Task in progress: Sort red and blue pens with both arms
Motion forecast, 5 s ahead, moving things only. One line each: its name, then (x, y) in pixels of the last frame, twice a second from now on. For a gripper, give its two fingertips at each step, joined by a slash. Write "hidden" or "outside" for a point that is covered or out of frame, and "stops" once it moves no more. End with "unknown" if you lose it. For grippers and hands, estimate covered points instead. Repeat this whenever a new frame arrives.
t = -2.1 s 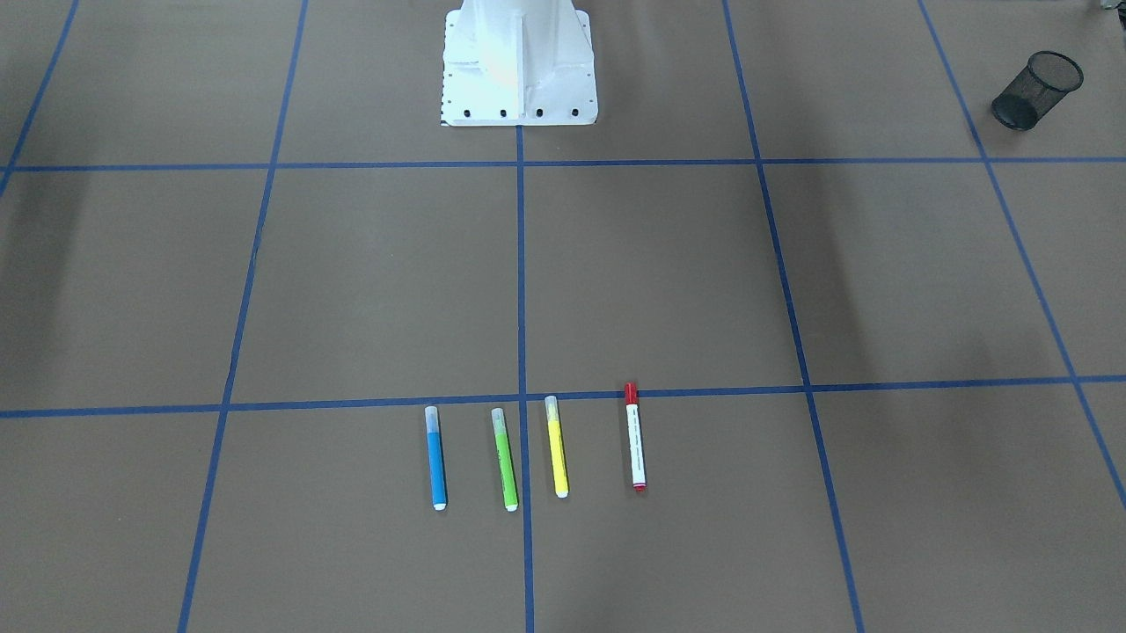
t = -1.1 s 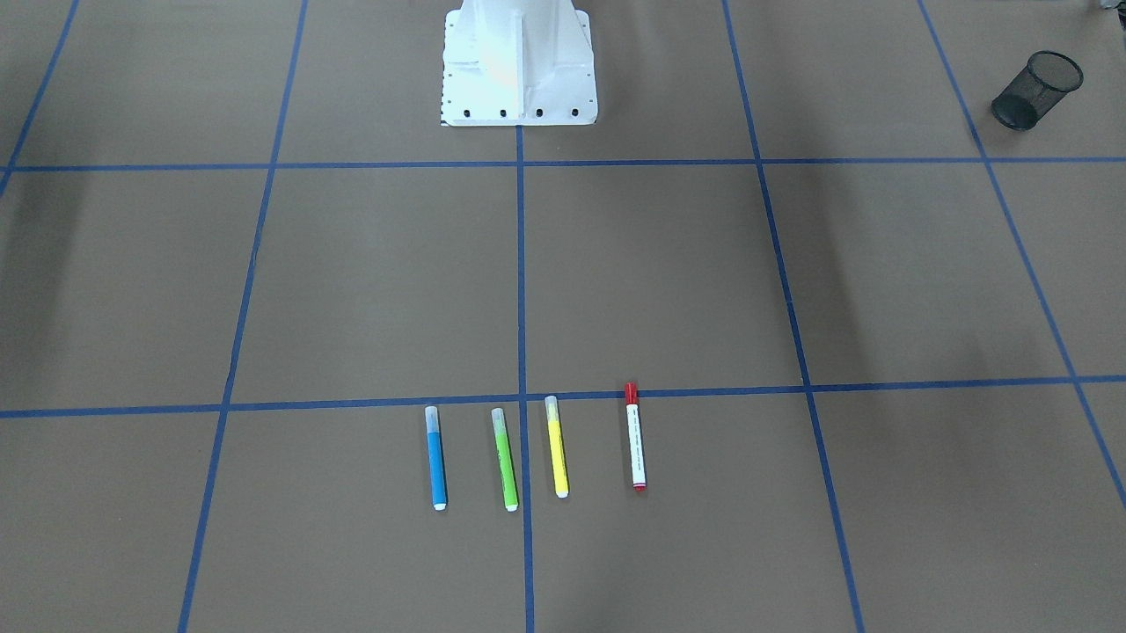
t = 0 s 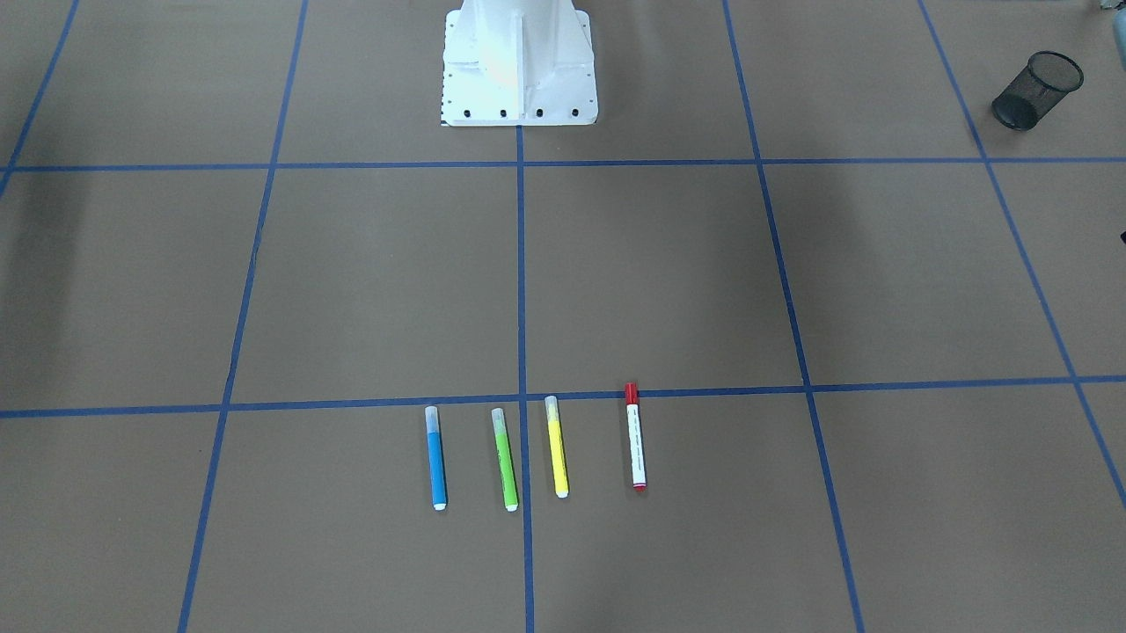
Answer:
robot's left gripper: outside outside/(1063, 287) (1005, 374)/(929, 364) (837, 395)/(764, 393) (724, 406)/(653, 407) (676, 413)/(612, 414) (664, 416)/(607, 415) (656, 416)/(610, 415) (646, 414)/(612, 413) (639, 414)/(620, 413) (632, 414)/(621, 414)
robot's right gripper: outside outside outside outside outside (22, 313)/outside (38, 319)/outside (44, 322)/outside stops

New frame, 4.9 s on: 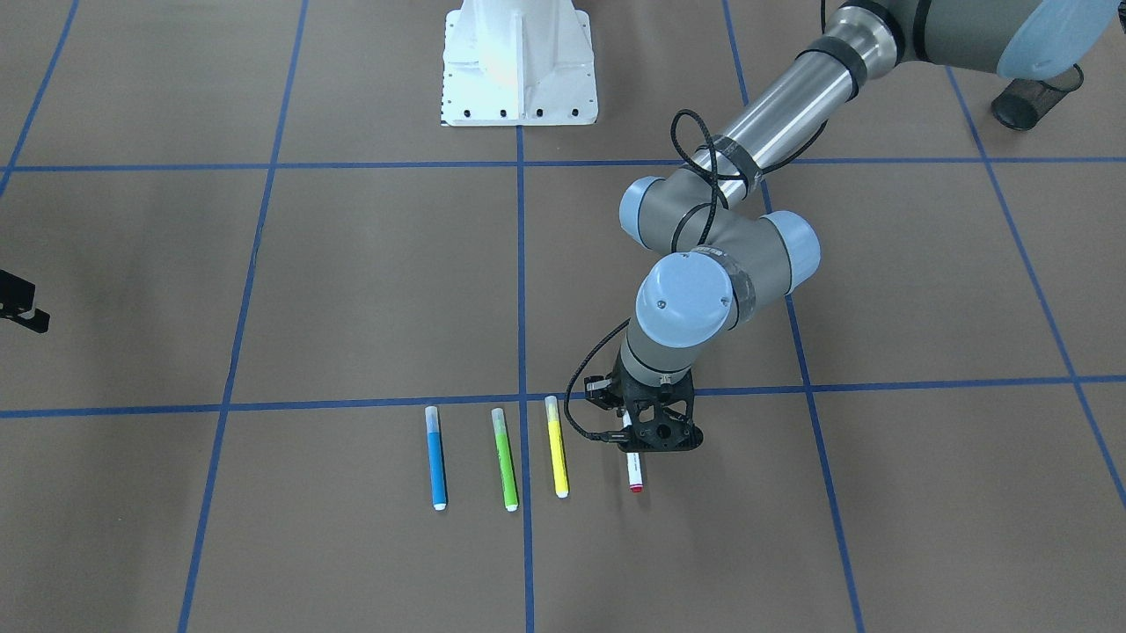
red and white pen: (630, 436) (693, 441) (756, 447) (819, 452) (869, 415) (920, 377) (954, 367) (986, 361) (1020, 351) (1055, 340) hidden
blue pen: (435, 457) (435, 457) (435, 457) (435, 457) (435, 457) (435, 457) (435, 457) (433, 458) (431, 461) (428, 464) (379, 481)
robot's left gripper: (630, 413)/(619, 413) (685, 427)/(673, 429) (776, 424)/(764, 427) (807, 422)/(795, 425) (854, 395)/(843, 400) (907, 345)/(895, 349) (935, 333)/(923, 338) (958, 333)/(946, 337) (965, 333)/(953, 337) (1037, 308)/(1024, 312) outside
robot's right gripper: (45, 327)/outside (114, 358)/(35, 373) (277, 395)/(200, 406) (389, 421)/(317, 426) (436, 419)/(367, 425) (449, 421)/(382, 427) (448, 426)/(390, 432) (449, 427)/(404, 432) (440, 429)/(421, 431) (435, 434)/(422, 435) (417, 450)/(404, 451)

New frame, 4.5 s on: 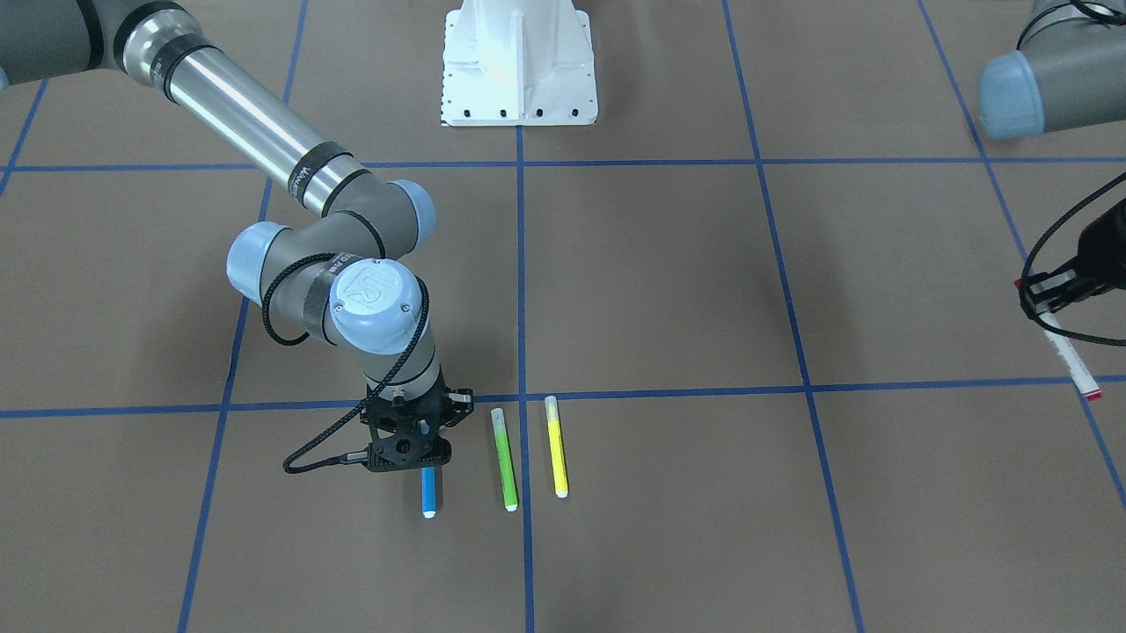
red and white pen: (1057, 339) hidden hidden hidden (1124, 127) (1121, 99) (1119, 71) (1094, 49) (1074, 34) (1065, 40) (1053, 60)
blue pen: (428, 464) (376, 482) (319, 498) (196, 502) (92, 505) hidden hidden hidden hidden hidden hidden
robot's left gripper: (1044, 307)/(1030, 311) outside outside outside (1112, 116)/(1107, 120) (1112, 86)/(1109, 92) (1100, 55)/(1102, 62) (1074, 28)/(1077, 35) (1059, 24)/(1063, 31) stops
robot's right gripper: (434, 434)/(422, 436) (415, 451)/(402, 452) (333, 459)/(319, 461) (234, 461)/(218, 464) (85, 456)/(67, 460) (3, 460)/outside outside outside outside outside outside

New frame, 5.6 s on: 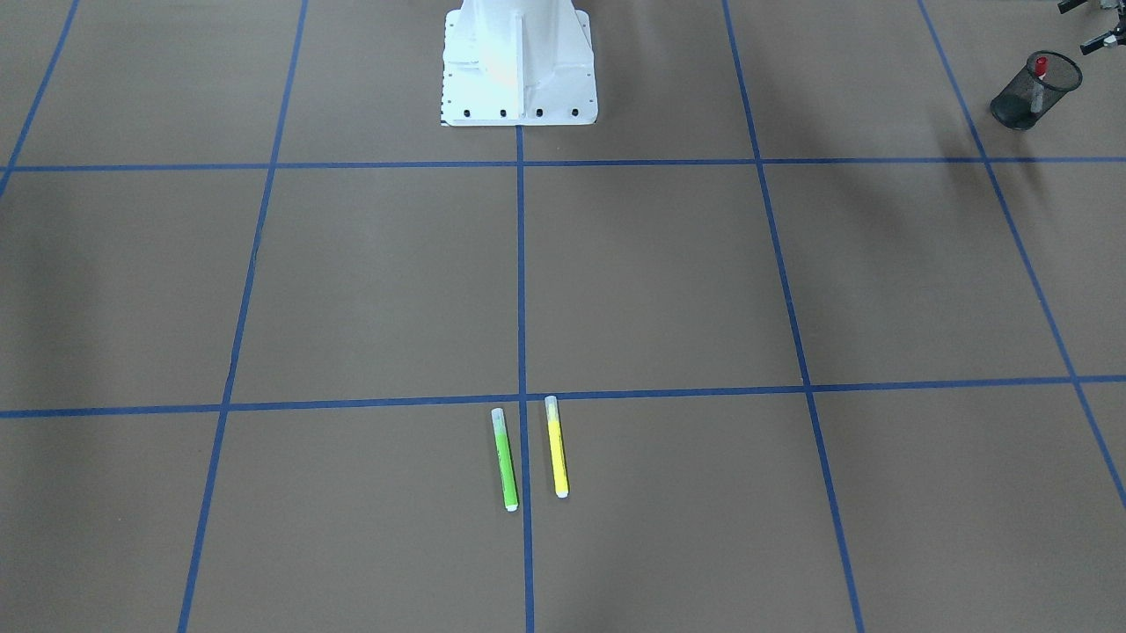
robot's left gripper: (1057, 17)/(1076, 52) (1099, 34)/(1122, 68) outside outside outside outside outside outside outside outside outside

